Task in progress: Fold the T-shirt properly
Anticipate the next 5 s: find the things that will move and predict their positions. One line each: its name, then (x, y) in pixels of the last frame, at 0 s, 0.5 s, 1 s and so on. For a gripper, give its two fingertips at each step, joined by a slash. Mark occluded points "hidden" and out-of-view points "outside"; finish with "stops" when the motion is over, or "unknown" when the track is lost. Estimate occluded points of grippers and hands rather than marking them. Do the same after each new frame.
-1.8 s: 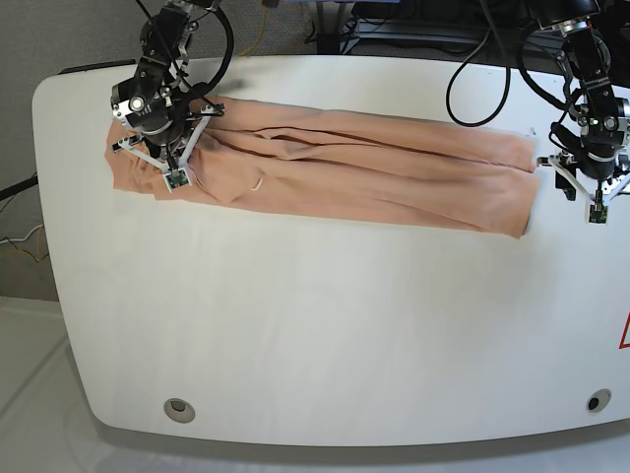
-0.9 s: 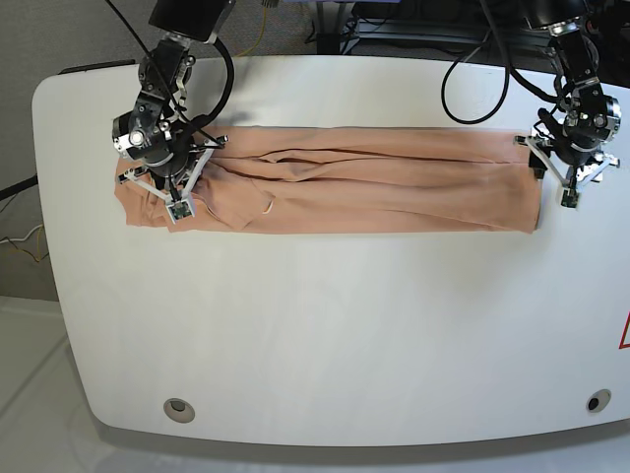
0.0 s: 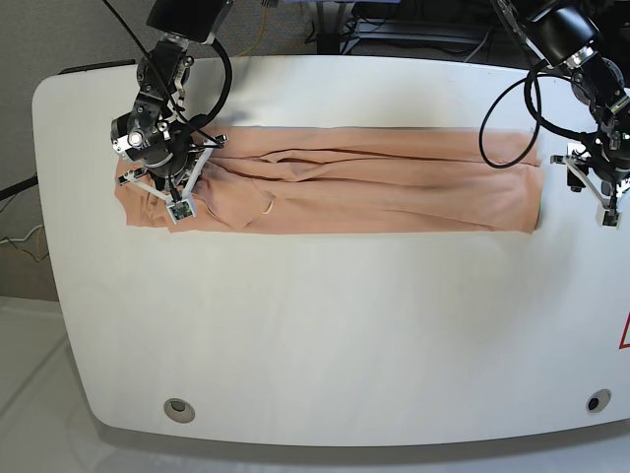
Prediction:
robot's left gripper: (601, 193)/(576, 189) (599, 217)/(573, 214) (591, 244)/(564, 247) (595, 214)/(572, 221) (603, 202)/(580, 210) (591, 189)/(571, 196) (587, 209)/(566, 214) (581, 215)/(560, 220) (575, 219)/(557, 228) (561, 210)/(544, 220) (533, 205)/(515, 214)

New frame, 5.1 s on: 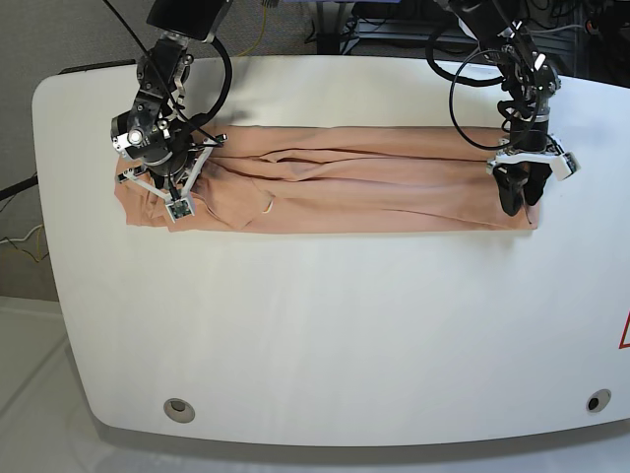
robot's left gripper: (534, 203)/(516, 212) (563, 202)/(543, 211) (569, 201)/(549, 210) (567, 186)/(548, 197) (566, 183)/(548, 195) (553, 190)/(535, 201) (543, 191)/(525, 201) (537, 191)/(519, 201) (522, 194)/(519, 195) (512, 193)/(509, 194) (505, 200)/(502, 201)

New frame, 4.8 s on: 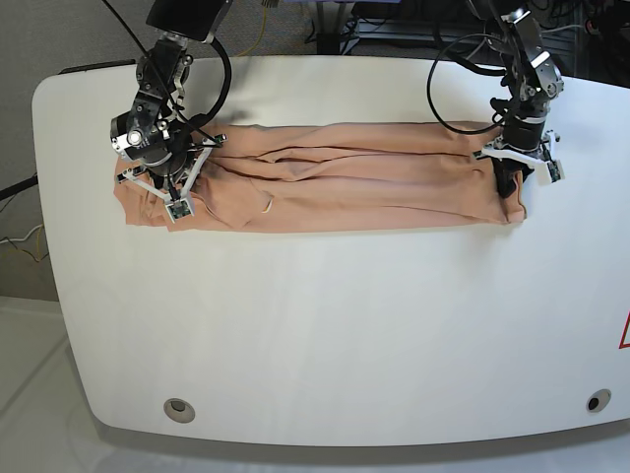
peach T-shirt: (320, 177) (308, 179) (295, 181) (286, 182) (277, 182) (272, 181) (267, 180) stops
robot's left gripper: (510, 195)/(507, 196) (503, 217)/(500, 217) (456, 230)/(452, 230) (410, 229)/(406, 229) (366, 228)/(362, 228) (328, 227)/(324, 227) (316, 208)/(313, 207) (319, 198)/(293, 192) (321, 216)/(288, 208) (329, 238)/(294, 228) (377, 205)/(345, 196)

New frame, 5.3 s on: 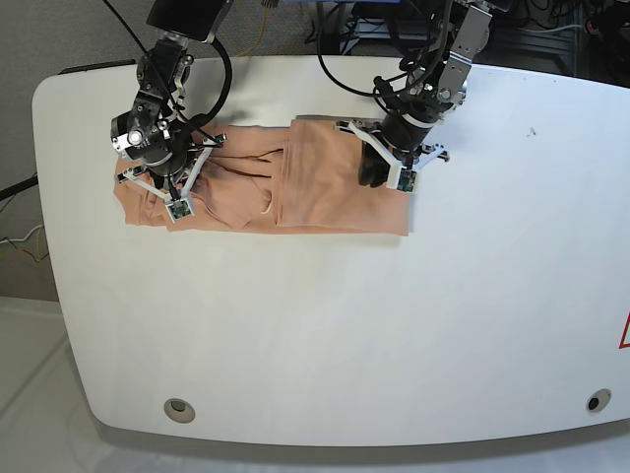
robot's left gripper: (375, 185)/(370, 184) (384, 194)/(383, 193) stops
robot's right gripper: (190, 173)/(188, 173) (190, 172)/(188, 172) (184, 169)/(176, 172) (187, 181)/(140, 193) (140, 182)/(96, 174) (135, 163)/(100, 148) (146, 165)/(113, 150) (157, 169)/(125, 154) (162, 169)/(129, 155) (182, 175)/(148, 163) (172, 168)/(166, 166)

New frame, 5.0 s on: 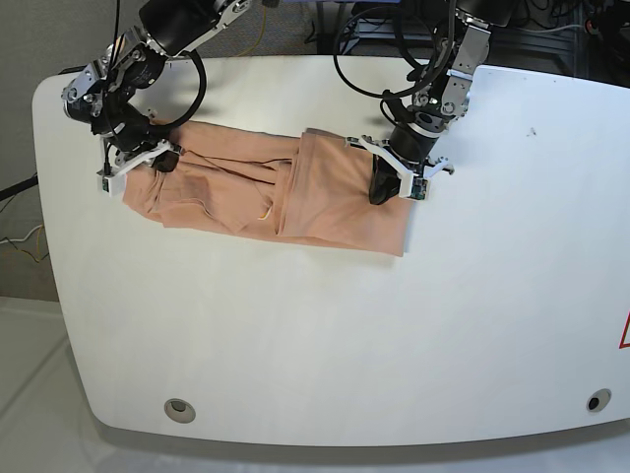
peach T-shirt: (269, 185) (276, 190) (287, 197) (299, 199) (312, 201) (324, 202) (337, 203) (341, 201) (340, 199) (342, 198) (345, 198)
robot's right gripper: (172, 168)/(166, 166) (186, 174)/(183, 173) (201, 204)/(198, 204) (236, 217)/(233, 218) (272, 220)/(269, 221) (307, 217)/(303, 218) (350, 202)/(348, 203) (360, 199)/(357, 201) (363, 195)/(355, 199) stops

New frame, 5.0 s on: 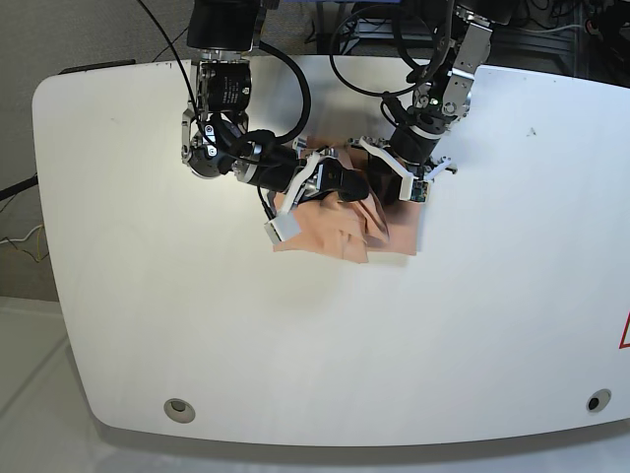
peach T-shirt: (345, 198) (352, 198) (357, 198) stops
robot's left gripper: (393, 198)/(379, 195) (398, 202)/(381, 199) (403, 213)/(384, 210) (413, 235)/(393, 232) (513, 243)/(494, 245) (527, 245)/(508, 248) (527, 245)/(508, 247) (526, 244)/(508, 247) (513, 240)/(494, 242) (510, 239)/(491, 241) (510, 234)/(491, 236)
robot's right gripper: (363, 195)/(355, 199) (362, 197)/(354, 199) (361, 197)/(355, 199) (361, 197)/(355, 199) (373, 197)/(367, 200) (392, 191)/(373, 200) (423, 182)/(403, 197) (438, 173)/(419, 190) (390, 220)/(368, 239) (358, 222)/(356, 223) (345, 217)/(343, 220)

